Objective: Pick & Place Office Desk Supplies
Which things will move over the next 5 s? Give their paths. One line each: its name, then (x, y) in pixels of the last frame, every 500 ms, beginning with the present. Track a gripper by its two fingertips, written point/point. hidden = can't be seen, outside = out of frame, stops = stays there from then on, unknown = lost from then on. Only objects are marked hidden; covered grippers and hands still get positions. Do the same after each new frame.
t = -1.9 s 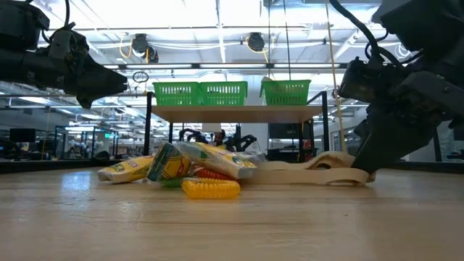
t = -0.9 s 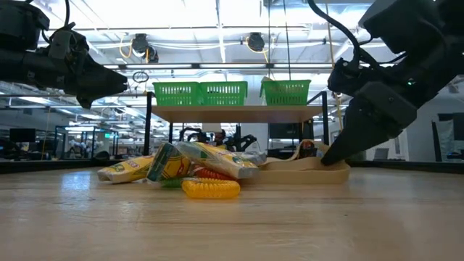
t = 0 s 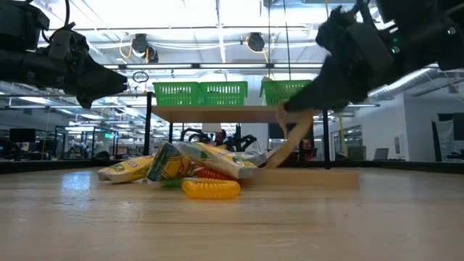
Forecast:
tan rubber band: (287, 134) (276, 94) (265, 53) (269, 58) (276, 74) (276, 82) (279, 87) (279, 86) (281, 83) (283, 76) (283, 76)
robot's right gripper: (289, 104)/(289, 105) (267, 10)/(267, 10) (256, 12)/(256, 12) (272, 42)/(272, 42) (283, 61)/(283, 61) (277, 91)/(277, 91) (279, 103)/(279, 103) (274, 97)/(278, 98) (276, 75)/(284, 78) (274, 62)/(281, 66) (269, 56)/(278, 63)

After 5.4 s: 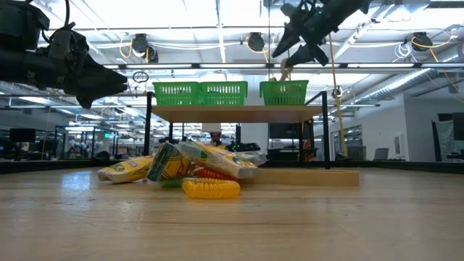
tan rubber band: (283, 78) (285, 81) (286, 76) (282, 78) (278, 80) (279, 87) stops
robot's right gripper: (275, 56)/(283, 66) (280, 64)/(289, 74) (278, 52)/(286, 62) (279, 67)/(287, 77) (265, 60)/(273, 69) (267, 63)/(276, 72) (247, 6)/(249, 26) outside (280, 72)/(278, 85) (309, 174)/(306, 166) (304, 180)/(305, 178)

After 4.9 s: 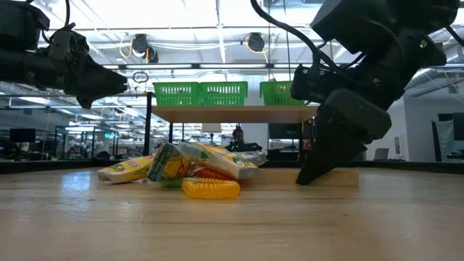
tan rubber band: (299, 177) (296, 174) (283, 119) (270, 61) hidden hidden hidden hidden hidden hidden hidden
plastic-wrapped yellow crayon box: (216, 159) (216, 159) (221, 161) (227, 163) stops
robot's left gripper: (129, 87)/(127, 80) (129, 87)/(127, 80) (129, 87)/(127, 80) (129, 87)/(127, 80) (129, 87)/(127, 80) (129, 87)/(127, 80) (129, 87)/(127, 80) (129, 87)/(127, 80) (129, 87)/(127, 80) (130, 78)/(128, 67) (129, 62)/(125, 48)
robot's right gripper: (307, 181)/(307, 178) (290, 171)/(290, 171) (272, 80)/(272, 80) (269, 45)/(269, 45) (277, 63)/(277, 63) (290, 80)/(290, 81) (284, 75)/(289, 77) (279, 41)/(287, 50) outside outside outside

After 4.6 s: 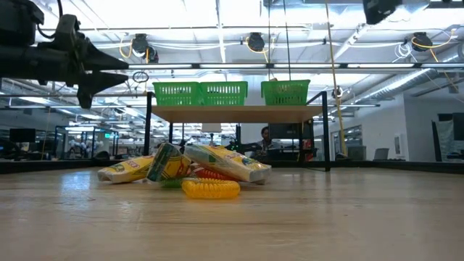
yellow crayon box: (132, 169) (132, 169) (132, 169) (132, 169) (132, 169) (147, 172) (143, 172) (134, 171) (129, 167) (141, 149) (153, 132)
robot's left gripper: (130, 77)/(129, 66) (125, 47)/(118, 31) (125, 64)/(118, 48) (143, 136)/(144, 130) (141, 154)/(146, 153) (149, 176)/(157, 178) (144, 175)/(145, 175) (138, 141)/(146, 137) (125, 171)/(134, 178) (128, 182)/(133, 187) (140, 165)/(143, 166)
robot's right gripper: outside outside outside outside/(358, 9) stops

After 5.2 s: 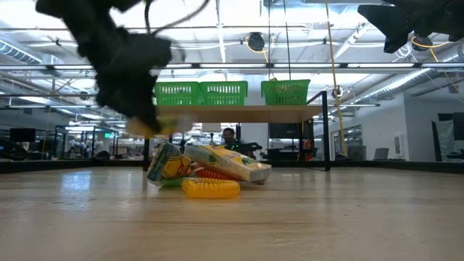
yellow crayon box: (158, 125) (186, 97) (214, 70) hidden hidden hidden hidden hidden hidden hidden hidden
green and yellow crayon box: (171, 163) (171, 163) (171, 163) (171, 163) (171, 163) (171, 163) (171, 163) (171, 163) (167, 165) (154, 168) (150, 169)
green spiral coil band: (181, 182) (181, 182) (181, 182) (181, 182) (181, 182) (181, 182) (181, 182) (181, 182) (178, 181) (169, 180) (168, 179)
robot's left gripper: (160, 132)/(165, 129) (222, 28)/(226, 20) (223, 57)/(229, 53) (228, 86)/(234, 82) (225, 81)/(239, 73) (231, 33)/(227, 8) (172, 80)/(178, 57) (165, 118)/(185, 100) (160, 159)/(186, 147) (117, 169)/(136, 172) (133, 161)/(143, 169)

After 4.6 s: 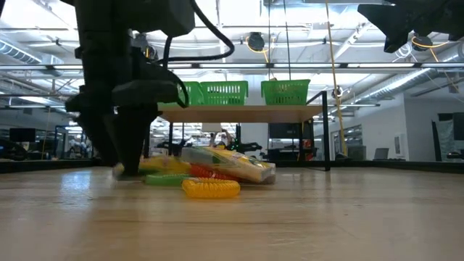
green and yellow crayon box: (151, 168) (150, 169) (150, 169) (167, 137) (206, 58) (220, 41) (215, 61) hidden hidden hidden hidden
robot's left gripper: (115, 167)/(133, 172) (136, 160)/(144, 169) (144, 189)/(151, 194) (158, 160)/(161, 158) (212, 61)/(217, 52) (219, 50)/(223, 45) (222, 70)/(226, 64) (220, 75)/(231, 61) (238, 35)/(239, 9) (233, 31)/(223, 5) (235, 91)/(219, 82)

